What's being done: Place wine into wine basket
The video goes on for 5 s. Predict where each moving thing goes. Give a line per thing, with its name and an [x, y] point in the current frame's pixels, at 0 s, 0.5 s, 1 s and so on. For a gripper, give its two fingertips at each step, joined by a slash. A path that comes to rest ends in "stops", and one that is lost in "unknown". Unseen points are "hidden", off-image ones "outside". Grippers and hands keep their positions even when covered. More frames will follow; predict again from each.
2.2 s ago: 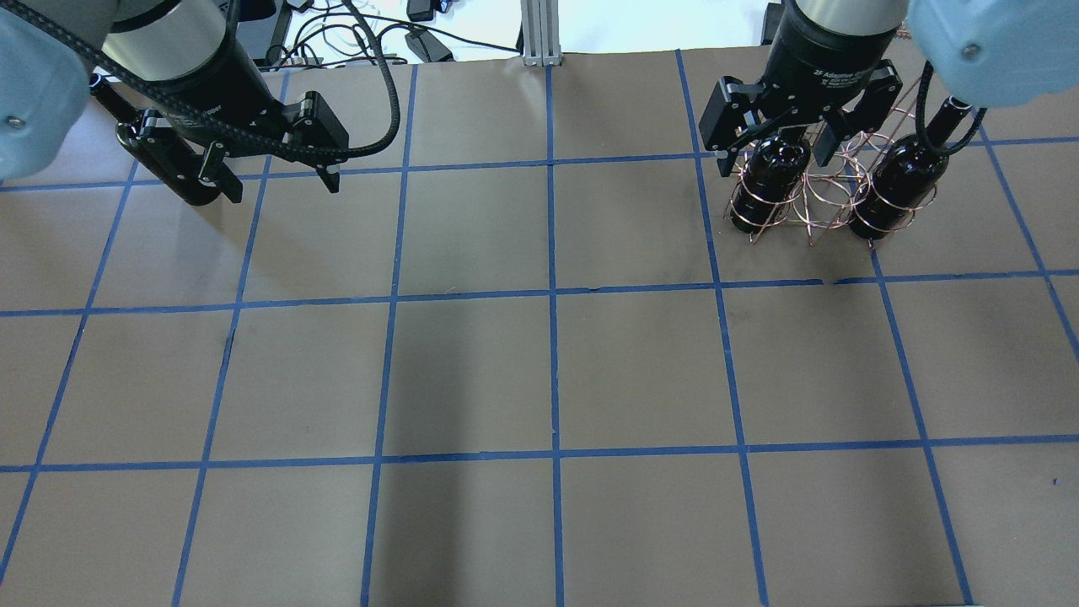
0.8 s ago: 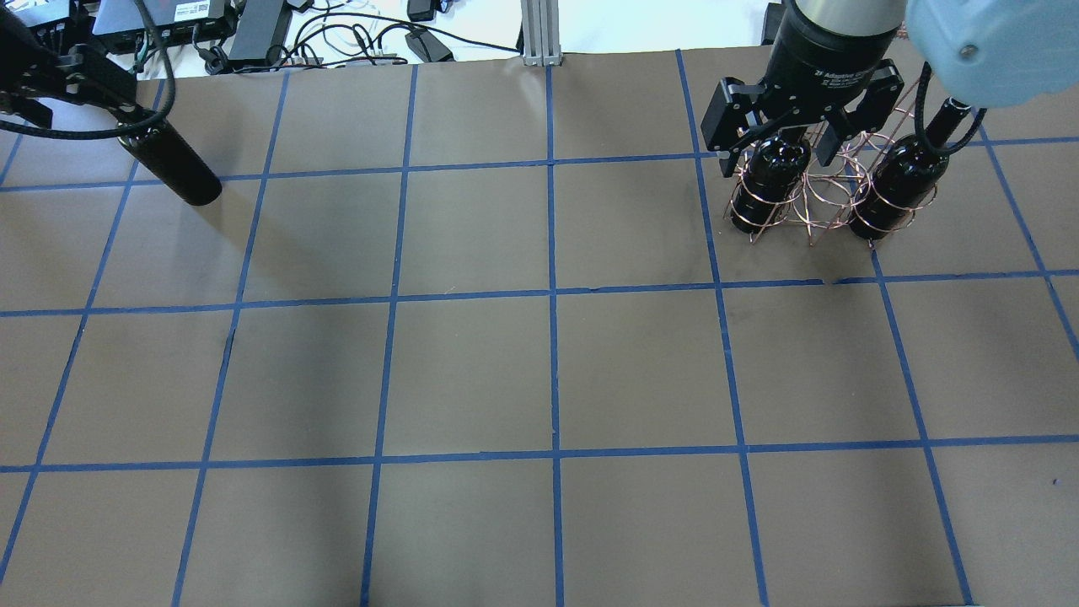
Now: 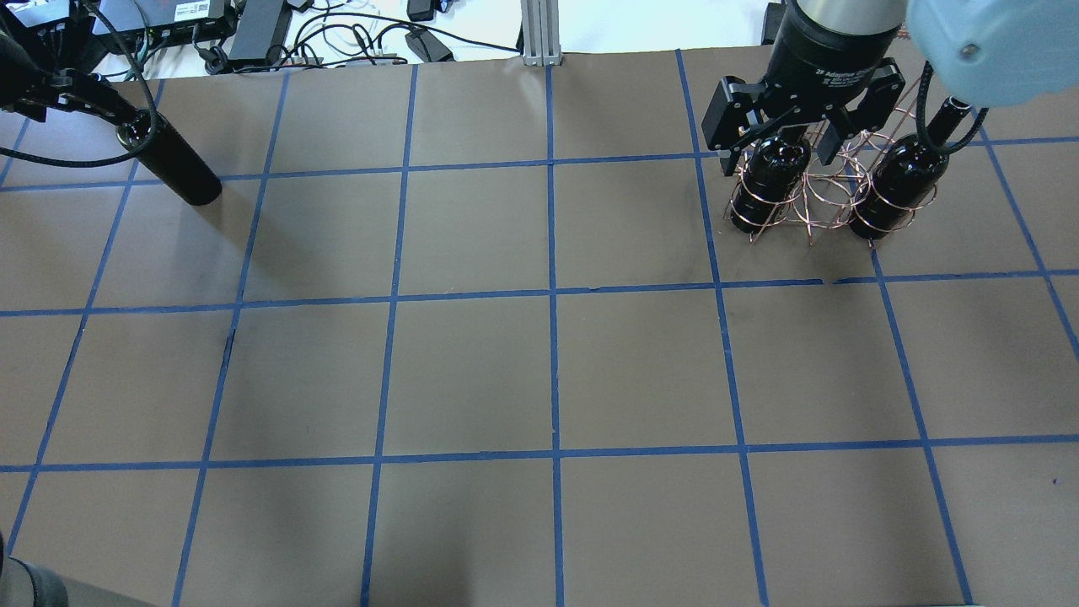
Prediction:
dark wine bottle: [167, 153] [167, 153] [167, 153] [167, 153] [167, 153] [167, 153] [167, 153] [167, 153] [165, 153] [169, 151] [214, 153]
robot's left gripper: [47, 116]/[117, 118] [61, 110]/[128, 117] [70, 96]/[134, 104] [91, 95]/[147, 102] [95, 93]/[142, 99] [89, 92]/[129, 96] [92, 95]/[126, 98] [100, 94]/[127, 96] [100, 95]/[121, 97] [93, 85]/[115, 86] [150, 84]/[173, 82]

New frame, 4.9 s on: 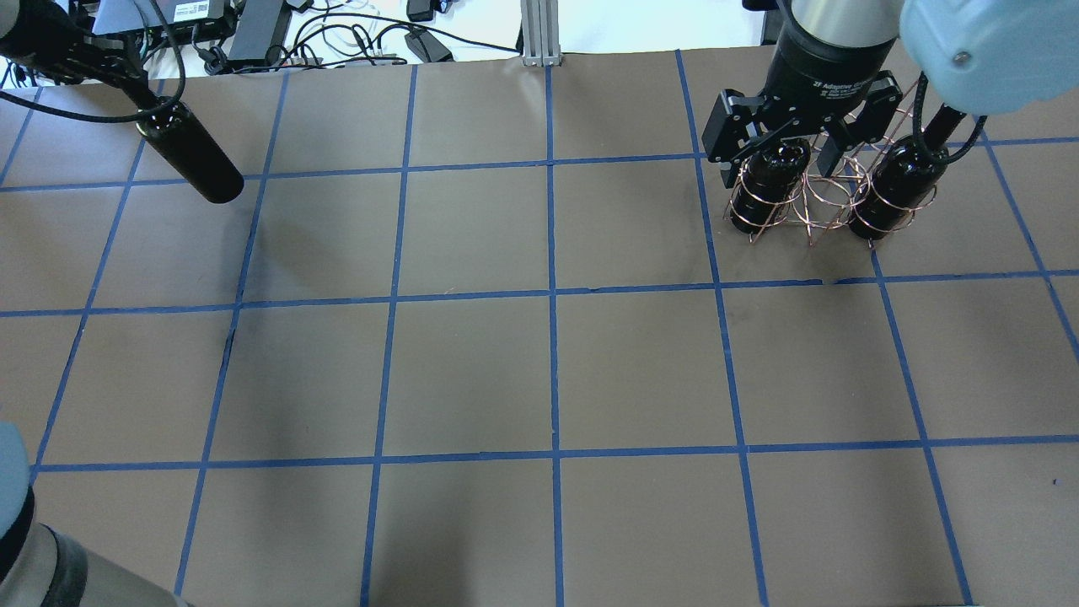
dark wine bottle: [187, 147] [301, 172] [388, 189] [429, 233] [437, 243] [442, 250] [446, 258] [442, 267] stops
robot's left gripper: [123, 80]/[146, 79] [247, 106]/[271, 102] [346, 128]/[372, 122] [395, 184]/[420, 175] [420, 202]/[445, 190] [422, 209]/[446, 198] [409, 211]/[433, 200] [406, 223]/[430, 213] stops
robot's right gripper: [730, 181]/[819, 172] [727, 189]/[814, 179] [727, 192]/[814, 182] [729, 192]/[816, 183] [728, 183]/[814, 173] [725, 162]/[811, 153] [725, 154]/[811, 145] [725, 141]/[811, 132] [724, 137]/[810, 129] stops

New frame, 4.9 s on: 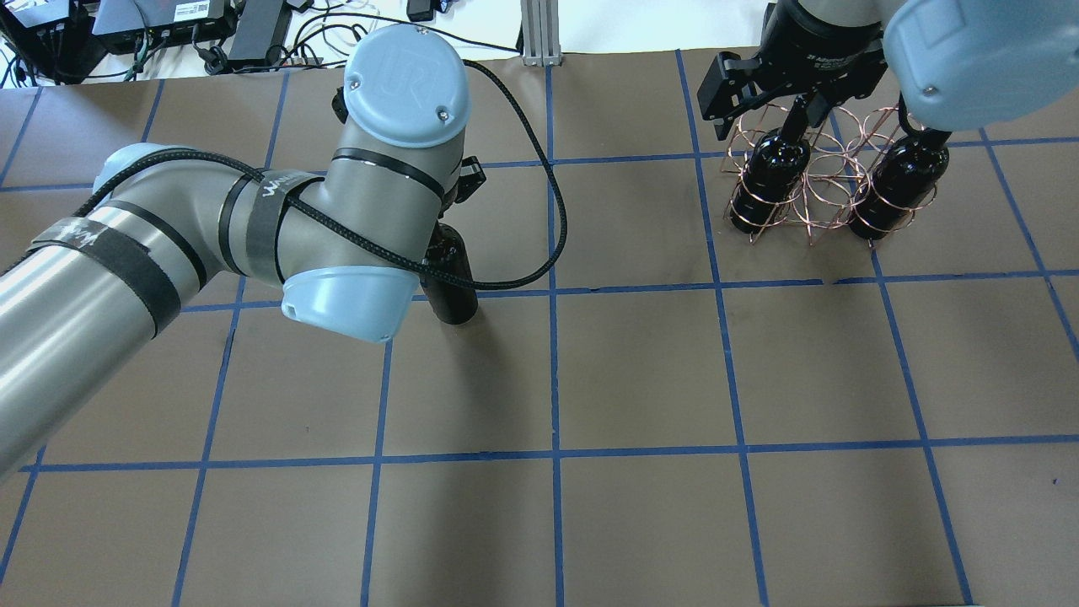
robot's left gripper: [411, 220]/[435, 210] [414, 217]/[438, 206] [417, 218]/[441, 207] [417, 220]/[443, 208] [412, 223]/[458, 203] [383, 179]/[445, 159] [241, 147]/[321, 140] [154, 145]/[238, 152] [84, 153]/[171, 161] [29, 163]/[116, 167] [25, 168]/[112, 172]
robot's right gripper: [723, 132]/[808, 121] [718, 141]/[802, 131] [718, 146]/[801, 135] [716, 145]/[799, 135] [718, 146]/[802, 136] [719, 146]/[803, 137] [701, 141]/[787, 139] [570, 137]/[655, 131] [477, 173]/[563, 171] [413, 209]/[496, 209] [390, 219]/[467, 219]

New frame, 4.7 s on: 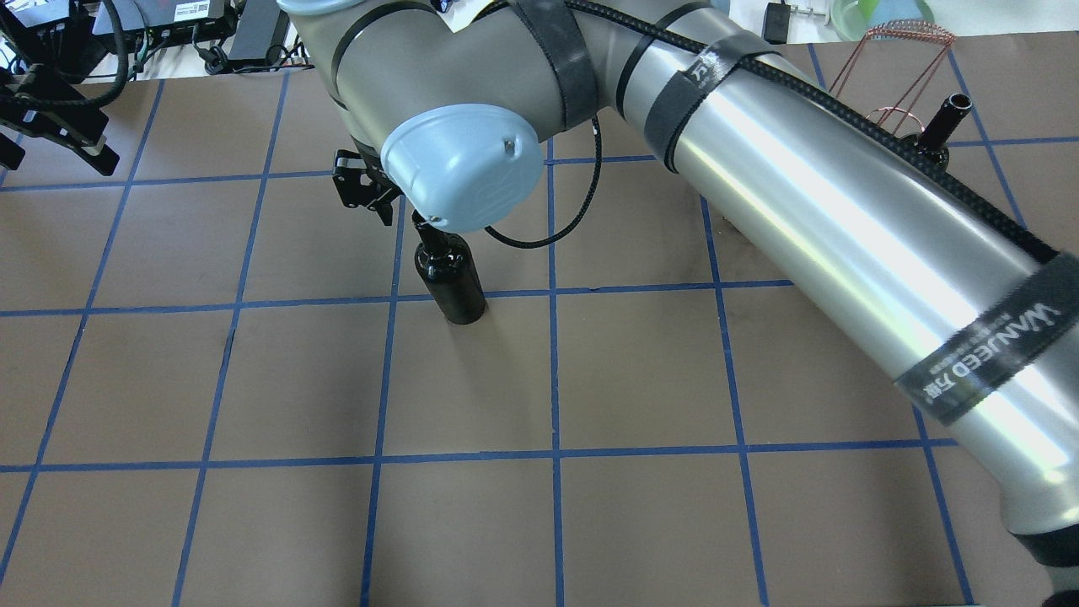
dark wine bottle: [448, 271] [448, 271] [448, 271] [448, 271] [448, 271] [448, 271] [448, 271] [500, 246] [604, 201] [763, 167] [900, 158]
robot's left gripper: [24, 165]/[111, 169] [27, 170]/[114, 174] [28, 171]/[115, 175] [36, 171]/[121, 174] [41, 175]/[126, 177] [42, 177]/[127, 179] [42, 176]/[127, 179] [57, 174]/[143, 173] [155, 172]/[247, 162] [283, 176]/[377, 168] [343, 187]/[434, 185]
robot's right gripper: [396, 217]/[477, 218] [391, 222]/[465, 222] [397, 228]/[467, 226] [408, 229]/[467, 227] [417, 231]/[462, 230] [424, 235]/[457, 234] [429, 235]/[454, 234] [458, 214]/[484, 211] [588, 147]/[616, 141] [767, 95]/[800, 87] [921, 88]/[955, 77]

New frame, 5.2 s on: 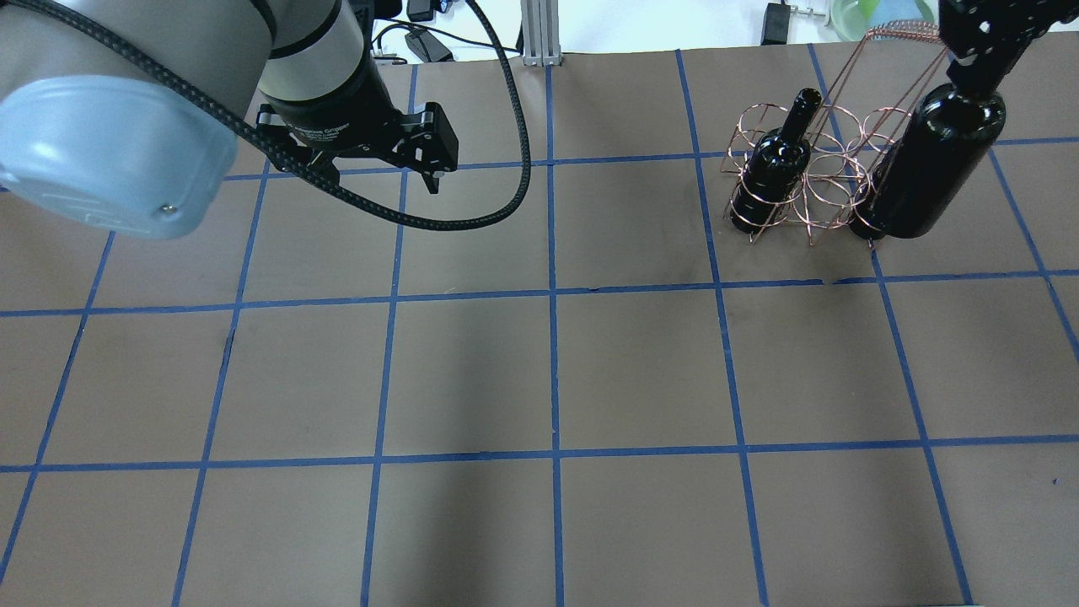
dark wine bottle: [939, 152] [940, 135] [895, 115] [882, 126] [871, 134] [864, 135] [858, 140] [853, 149] [847, 155] [842, 163] [840, 170]
robot's left gripper: [340, 185]/[431, 183] [253, 152]/[347, 150] [216, 156]/[310, 150] [226, 166]/[318, 160] [229, 175]/[321, 170] stops
robot's right gripper: [956, 80]/[991, 69] [953, 60]/[985, 49] [920, 50]/[948, 41] [899, 62]/[926, 53] [892, 77]/[917, 69] [883, 76]/[908, 68] [875, 85]/[900, 77] [867, 95]/[890, 87] [860, 102]/[883, 94] [855, 112]/[877, 104] [854, 120]/[876, 112]

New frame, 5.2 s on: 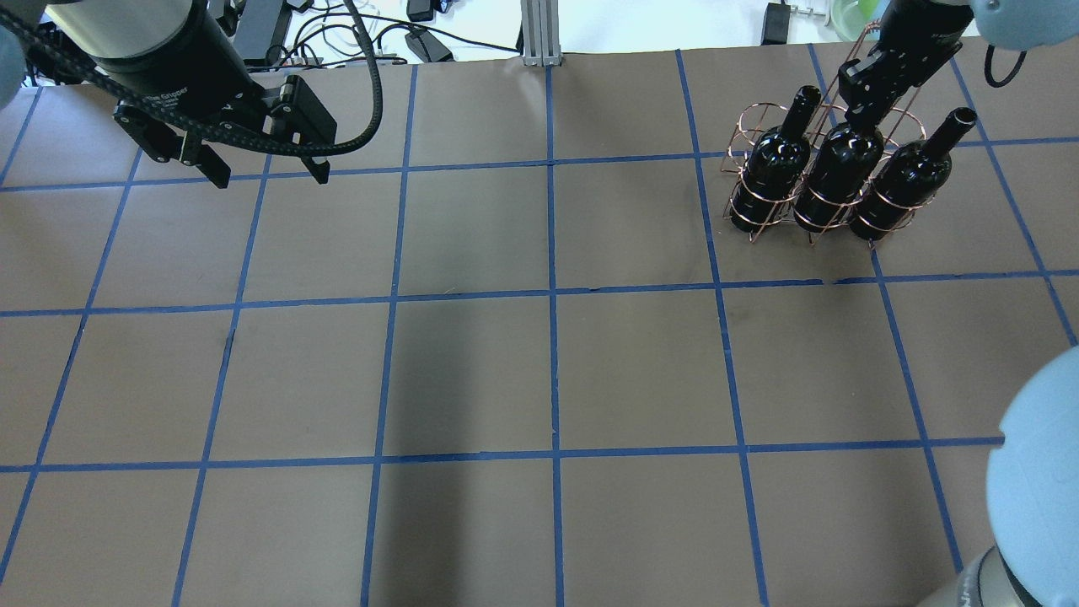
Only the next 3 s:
robot's right gripper: [851, 127]/[873, 119] [852, 132]/[874, 124] [852, 119]/[909, 99] [875, 110]/[959, 93] [785, 133]/[879, 132] [715, 135]/[804, 139] [705, 130]/[792, 134]

